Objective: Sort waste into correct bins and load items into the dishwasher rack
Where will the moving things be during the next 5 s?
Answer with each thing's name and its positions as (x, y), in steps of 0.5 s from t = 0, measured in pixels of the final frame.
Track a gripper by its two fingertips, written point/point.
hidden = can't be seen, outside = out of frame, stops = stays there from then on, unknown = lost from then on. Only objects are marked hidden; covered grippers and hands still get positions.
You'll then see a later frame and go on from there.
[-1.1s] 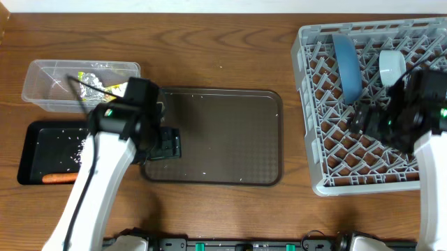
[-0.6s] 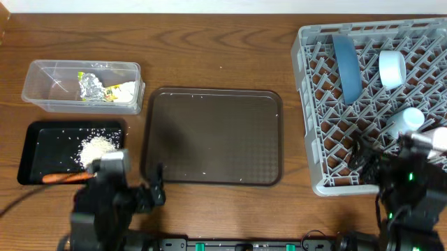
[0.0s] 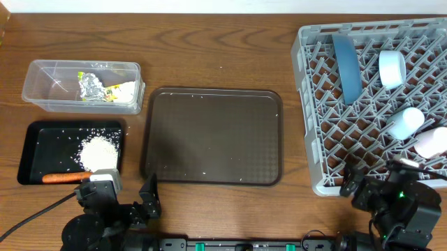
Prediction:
robot's left gripper: (114, 177)/(154, 175) (114, 177)/(154, 175) (114, 177)/(154, 175) (114, 177)/(154, 175) (114, 177)/(154, 175) (114, 177)/(154, 176) (116, 155)/(153, 151) (128, 143)/(164, 143) stops
robot's right gripper: (347, 167)/(385, 179) (342, 173)/(380, 184) (334, 141)/(374, 140) (324, 144)/(363, 140) stops

